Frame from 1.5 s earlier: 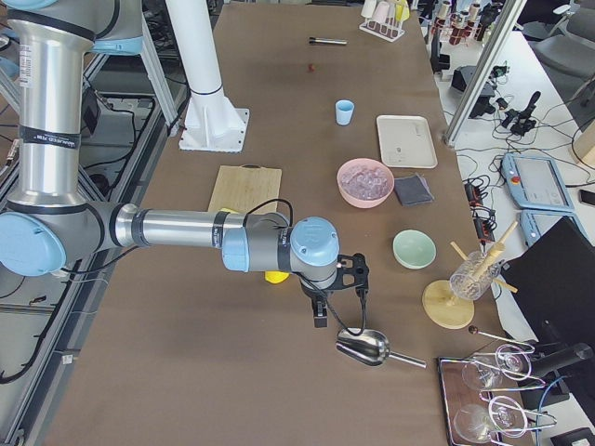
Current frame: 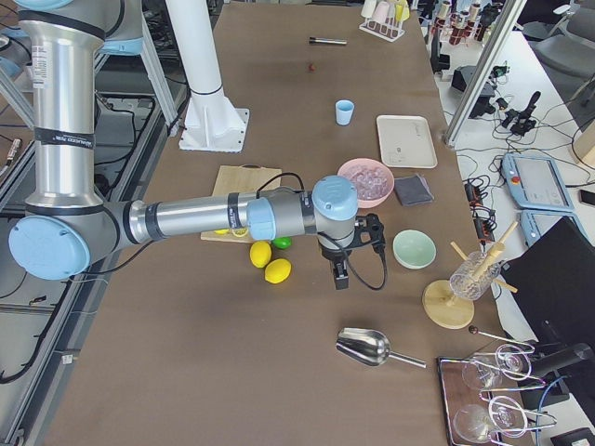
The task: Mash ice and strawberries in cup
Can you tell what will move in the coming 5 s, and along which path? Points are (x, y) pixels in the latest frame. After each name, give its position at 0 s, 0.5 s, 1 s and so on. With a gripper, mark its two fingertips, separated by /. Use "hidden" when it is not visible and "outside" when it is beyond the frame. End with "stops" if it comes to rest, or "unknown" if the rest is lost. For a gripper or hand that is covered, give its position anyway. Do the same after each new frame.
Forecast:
clear ice cube: (375, 187) (375, 187) (375, 187) (375, 187) (375, 187) (375, 187) (375, 187) (375, 187) (375, 187) (375, 187) (370, 166)
robot's right gripper: (332, 253)/(339, 284) (354, 197)/(360, 222) (356, 161)/(361, 182) (358, 157)/(364, 176) (366, 162)/(372, 179) (365, 169)/(372, 183) (365, 172)/(374, 184) (367, 177)/(373, 185) (367, 180)/(372, 187) (368, 183)/(372, 187) (373, 173)/(376, 178)

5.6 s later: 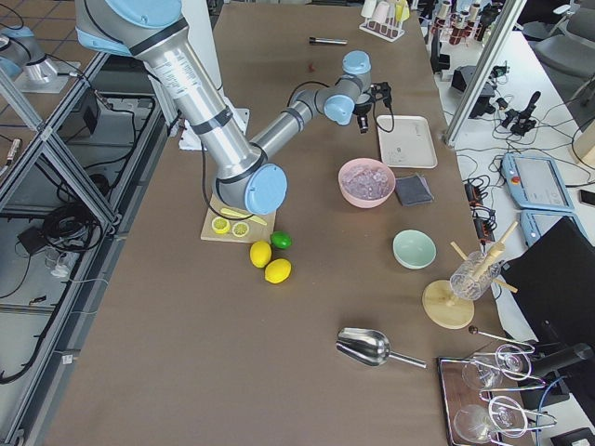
clear ice cube: (363, 133) (355, 118) (346, 103) (341, 96) hidden hidden hidden hidden hidden hidden hidden
robot's right gripper: (363, 128)/(365, 133) (346, 98)/(347, 103) (341, 91)/(341, 96) (344, 91)/(344, 96) (343, 89)/(343, 98) (344, 87)/(344, 104) (358, 116)/(361, 133) (368, 150)/(376, 168) (364, 162)/(372, 178) (359, 170)/(366, 183) (358, 174)/(363, 186)

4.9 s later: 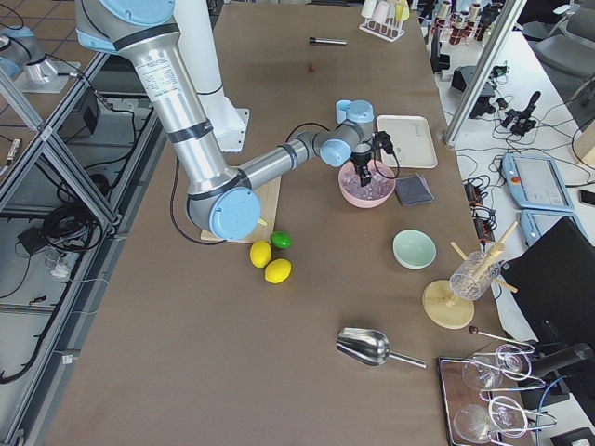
clear ice cube: (363, 185) (363, 184) (363, 183) (363, 167) (360, 137) (348, 111) (341, 96) hidden hidden hidden hidden
robot's right gripper: (358, 174)/(363, 185) (357, 175)/(362, 184) (358, 177)/(361, 184) (361, 167)/(364, 173) (359, 128)/(360, 133) (344, 99)/(344, 104) (342, 90)/(342, 95) (343, 94)/(343, 99) (345, 94)/(345, 103) (357, 118)/(361, 132) (381, 155)/(388, 168)

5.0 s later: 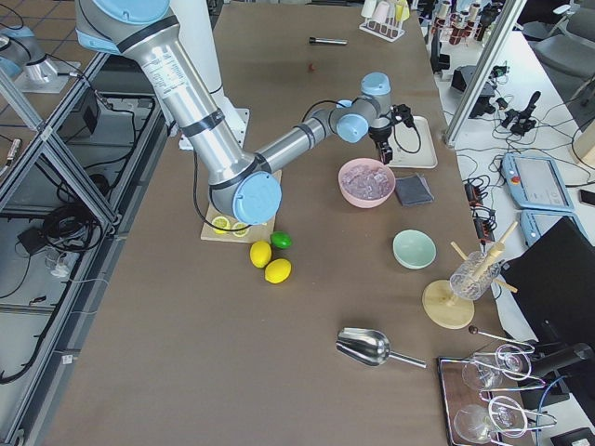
clear ice cube: (383, 185) (383, 185) (383, 185) (383, 185) (383, 181) (383, 176) (371, 152) (358, 128) (345, 103) hidden hidden
robot's right gripper: (382, 158)/(389, 171) (384, 170)/(391, 183) (379, 170)/(386, 183) (375, 173)/(381, 184) (375, 177)/(378, 182) (378, 163)/(380, 169) (366, 120)/(367, 126) (349, 90)/(349, 95) (344, 92)/(344, 97) (344, 92)/(344, 100) (344, 102)/(345, 119)

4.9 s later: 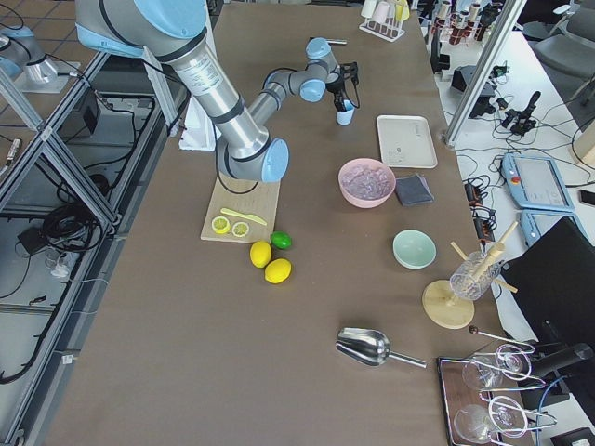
robot's left gripper: outside outside (332, 11)/(332, 17) (330, 24)/(331, 30) (332, 28)/(334, 34) (327, 39)/(329, 46) (317, 54)/(318, 63) (315, 60)/(314, 68) (315, 64)/(314, 68) (315, 65)/(314, 68) (325, 66)/(325, 68)
robot's right gripper: (344, 96)/(345, 113) (344, 124)/(347, 143) (346, 159)/(352, 181) (341, 223)/(352, 249) (328, 273)/(340, 304) (326, 284)/(337, 316) stops

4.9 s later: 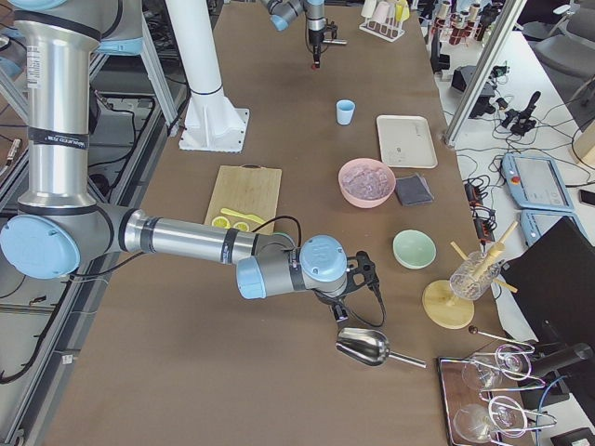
red strawberry: (314, 66) (336, 73) (339, 84) (341, 93) (345, 96) hidden hidden hidden hidden hidden hidden
robot's left gripper: (321, 65)/(321, 67) (340, 71)/(341, 74) (342, 80)/(343, 83) (345, 92)/(346, 95) (350, 94)/(351, 97) (347, 89)/(351, 98) (343, 70)/(347, 79) (339, 41)/(340, 51) (336, 25)/(335, 34) (334, 27)/(334, 36) (337, 30)/(336, 39)
robot's right gripper: (329, 285)/(341, 317) (329, 290)/(340, 322) (335, 295)/(345, 328) (335, 296)/(344, 328) (337, 294)/(347, 327) (338, 293)/(349, 326) (338, 294)/(349, 326) (339, 293)/(349, 326) (341, 290)/(350, 323) stops

